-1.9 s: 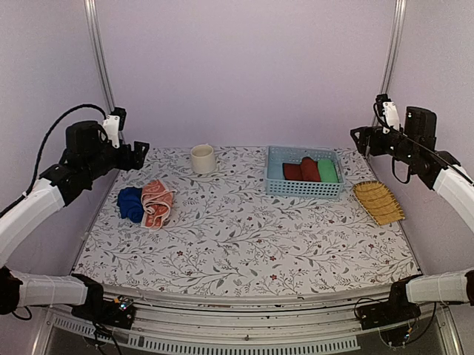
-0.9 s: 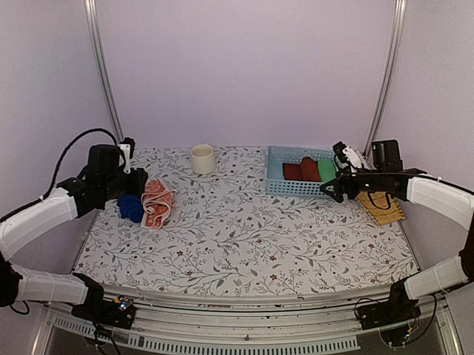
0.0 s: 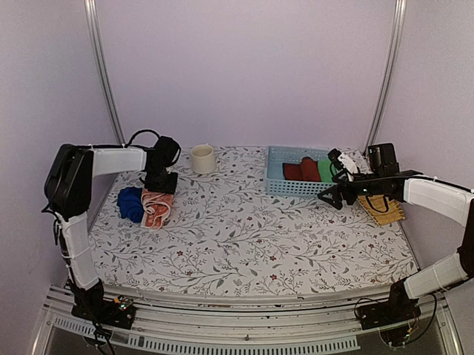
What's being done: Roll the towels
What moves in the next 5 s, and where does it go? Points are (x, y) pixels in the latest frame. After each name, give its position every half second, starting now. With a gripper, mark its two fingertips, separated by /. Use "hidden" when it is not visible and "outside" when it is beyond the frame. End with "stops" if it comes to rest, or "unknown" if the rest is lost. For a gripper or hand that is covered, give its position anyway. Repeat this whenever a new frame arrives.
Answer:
orange rabbit-print towel: (157, 203) (157, 203) (194, 175) (254, 259) (259, 268) (259, 268) (259, 268) (259, 268) (259, 267) (258, 263) (250, 179)
robot's left gripper: (158, 189)/(170, 190) (161, 190)/(165, 191) (193, 157)/(194, 158) (259, 232)/(260, 233) (244, 235)/(250, 240) (212, 246)/(225, 250) (197, 256)/(209, 257) (198, 259)/(210, 259) (198, 259)/(211, 259) (200, 260)/(213, 260) (198, 249)/(209, 249)
robot's right gripper: (319, 196)/(332, 180) (318, 199)/(331, 184) (317, 201)/(329, 186) (323, 185)/(332, 169) (306, 217)/(307, 202) (262, 216)/(263, 200) (248, 241)/(248, 226) (245, 240)/(246, 227) (244, 235)/(245, 225) (241, 227)/(241, 227) (238, 112)/(238, 111)

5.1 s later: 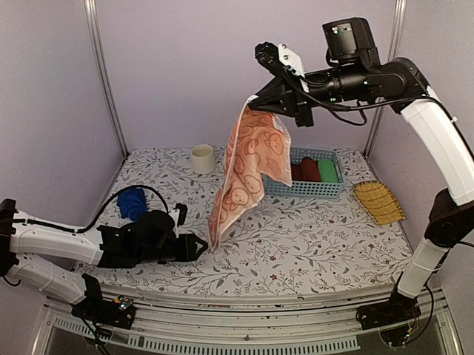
orange rabbit-print towel: (248, 164) (270, 222) (274, 237) (273, 237) (273, 237) (275, 237) (275, 228) (265, 210) (253, 200) (252, 239) (249, 245)
robot's left gripper: (197, 246)/(207, 246) (195, 245)/(205, 247) (178, 246)/(205, 258) (175, 239)/(188, 241) (180, 247)/(190, 248) (191, 249)/(191, 249) (184, 221)/(184, 221) (174, 202)/(174, 202) (151, 169)/(151, 169) (143, 194)/(143, 194) (168, 209)/(168, 209)
robot's right gripper: (249, 106)/(249, 105) (317, 210)/(317, 210) (319, 199)/(320, 199) (319, 199)/(319, 198) (319, 200)/(319, 200) (318, 202)/(319, 202) (319, 192)/(319, 191) (321, 162)/(321, 161) (334, 151)/(335, 150) (344, 200)/(344, 199) (321, 215)/(322, 214)

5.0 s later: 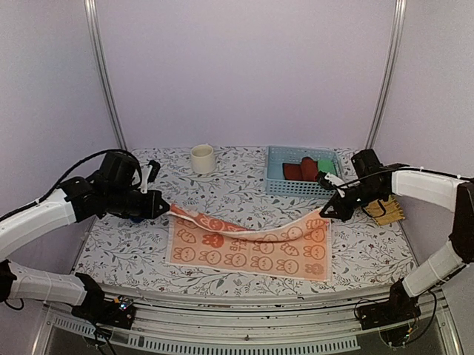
robot's left gripper: (168, 208)/(168, 208) (169, 192)/(182, 190) (174, 227)/(175, 227) (172, 248)/(172, 248) (173, 266)/(173, 266) (166, 267)/(174, 267) (174, 219)/(199, 221) (155, 200)/(173, 198) (172, 218)/(185, 217) (179, 217)/(188, 217) (189, 215)/(190, 215)
robot's right gripper: (321, 214)/(322, 212) (315, 198)/(323, 192) (310, 234)/(312, 225) (308, 260)/(309, 253) (318, 266)/(318, 259) (333, 262)/(333, 251) (318, 219)/(321, 212) (324, 213)/(330, 207) (319, 211)/(324, 208) (316, 208)/(321, 206) (317, 211)/(319, 210)

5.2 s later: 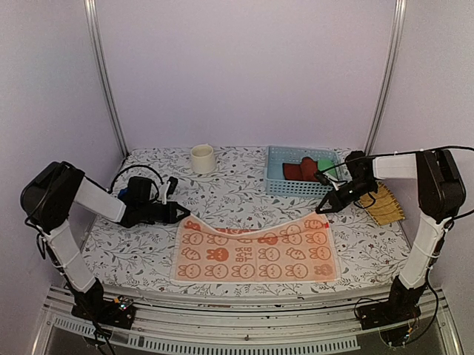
orange rabbit-print towel: (255, 251) (254, 244) (253, 239) (253, 239) (254, 241) (257, 250) stops
robot's left gripper: (189, 213)/(189, 213) (183, 200)/(183, 200) (182, 195)/(190, 194) (191, 249)/(191, 249) (191, 258)/(191, 258) (188, 268)/(188, 268) (179, 236)/(195, 236) (172, 222)/(183, 220) (175, 224)/(183, 223) (174, 225)/(182, 224) (172, 227)/(180, 226)
robot's right gripper: (318, 211)/(318, 211) (320, 200)/(321, 200) (322, 199)/(328, 197) (324, 251)/(325, 245) (330, 262)/(330, 257) (339, 268)/(338, 263) (332, 225)/(334, 218) (326, 218)/(331, 215) (320, 214)/(325, 211) stops

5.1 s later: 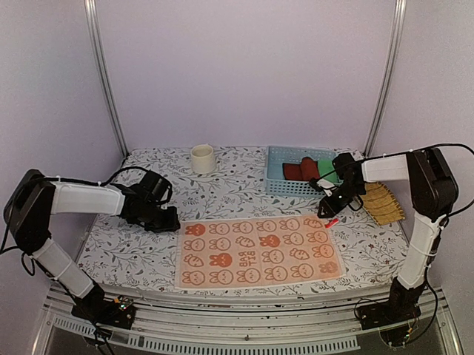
orange rabbit-print towel: (258, 252) (262, 250) (266, 248) (268, 246) (268, 246) (268, 246) (268, 246) (267, 230) (266, 230) (265, 236) (266, 242)
robot's left gripper: (171, 227)/(179, 226) (169, 227)/(180, 226) (173, 226)/(184, 225) (183, 217)/(191, 217) (186, 217)/(193, 218) (190, 217)/(195, 218) (194, 217)/(194, 217) (189, 195)/(189, 195) (186, 200)/(186, 200) (184, 212)/(184, 212) (184, 222)/(185, 222)
robot's right gripper: (320, 216)/(325, 212) (323, 214)/(324, 214) (330, 209)/(330, 208) (329, 208)/(330, 208) (329, 208)/(330, 208) (329, 208)/(329, 207) (328, 207)/(328, 207) (331, 193)/(332, 193) (331, 188)/(331, 188) (333, 201)/(333, 200) (338, 213)/(338, 212)

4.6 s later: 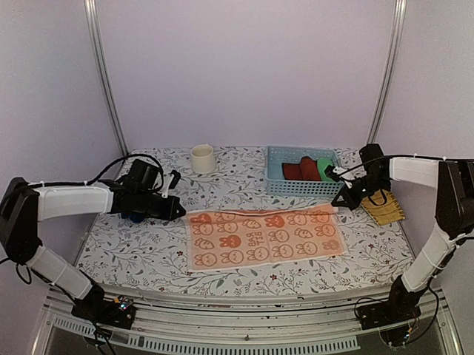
orange rabbit-print towel: (265, 237) (266, 243) (267, 246) (268, 247) (269, 249) (270, 251) (270, 251) (270, 251) (270, 251) (270, 251) (268, 248)
robot's left gripper: (184, 213)/(184, 213) (184, 224)/(184, 224) (186, 236)/(186, 236) (189, 247)/(189, 247) (190, 249)/(190, 249) (193, 256)/(193, 256) (190, 260)/(198, 262) (197, 230)/(200, 230) (203, 240)/(203, 240) (197, 246)/(197, 246) (193, 248)/(193, 248)
robot's right gripper: (334, 203)/(334, 203) (338, 214)/(338, 214) (342, 225)/(342, 224) (344, 233)/(344, 233) (347, 229)/(347, 228) (350, 238)/(350, 237) (355, 248)/(356, 239) (345, 191)/(355, 173) (339, 224)/(339, 223) (339, 237)/(340, 236) (336, 228)/(337, 228)

